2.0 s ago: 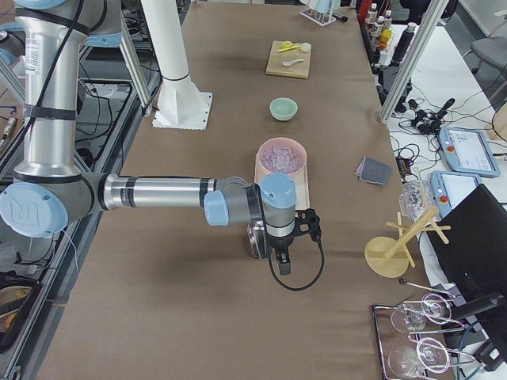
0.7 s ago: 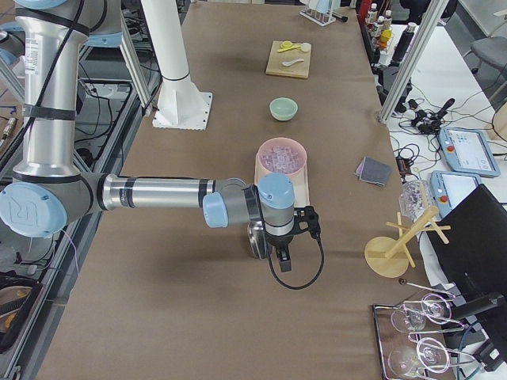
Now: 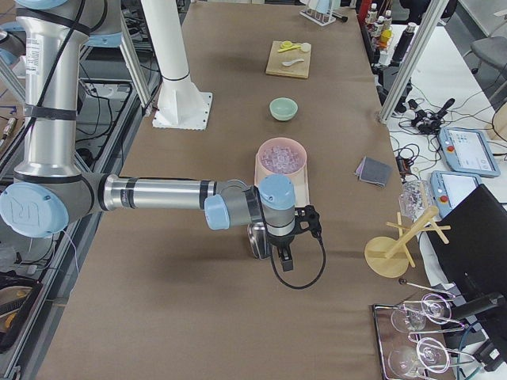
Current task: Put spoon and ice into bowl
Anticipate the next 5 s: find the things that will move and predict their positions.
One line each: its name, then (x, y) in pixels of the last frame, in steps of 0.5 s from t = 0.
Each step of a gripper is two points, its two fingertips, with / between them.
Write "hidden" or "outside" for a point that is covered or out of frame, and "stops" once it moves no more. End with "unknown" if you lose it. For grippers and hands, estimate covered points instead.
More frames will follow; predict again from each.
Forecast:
clear ice cube: (282, 161) (282, 161) (282, 161) (282, 161) (282, 161) (282, 161) (282, 161) (283, 158) (287, 146) (282, 123) (279, 106)
robot's left gripper: outside outside outside outside outside outside outside outside outside (298, 8)/(298, 14) (301, 35)/(302, 42)
robot's right gripper: (279, 240)/(286, 266) (282, 232)/(291, 258) (290, 214)/(300, 239) (286, 177)/(296, 199) (284, 152)/(291, 171) (278, 145)/(286, 161) (277, 155)/(281, 163) (279, 156)/(281, 160) (285, 143)/(287, 147) (280, 113)/(282, 117) (278, 101)/(279, 104)

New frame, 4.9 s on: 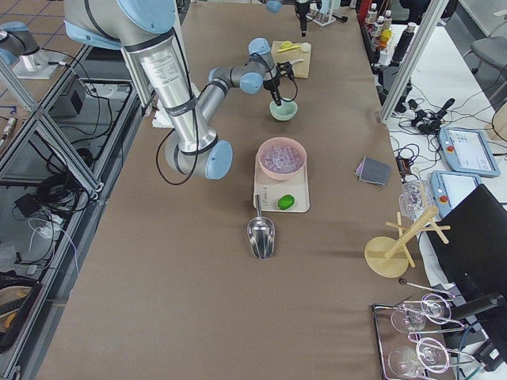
white spoon: (292, 63) (292, 63) (292, 63) hidden hidden hidden hidden hidden (287, 108) stops
robot's left gripper: (301, 29)/(302, 36) (299, 46)/(301, 54) (297, 54)/(299, 62) (295, 62)/(297, 66) (297, 64)/(297, 65) (300, 75)/(300, 75) (291, 90)/(292, 91) (302, 57)/(305, 62) (305, 18)/(304, 26) outside/(295, 4) outside/(292, 3)
robot's right gripper: (278, 102)/(279, 106) (279, 98)/(280, 102) (281, 92)/(285, 105) (288, 94)/(290, 110) (299, 92)/(301, 110) (304, 108)/(308, 127) (305, 126)/(311, 146) (309, 136)/(314, 157) (319, 180)/(326, 202) (308, 207)/(315, 231) (298, 219)/(306, 243)

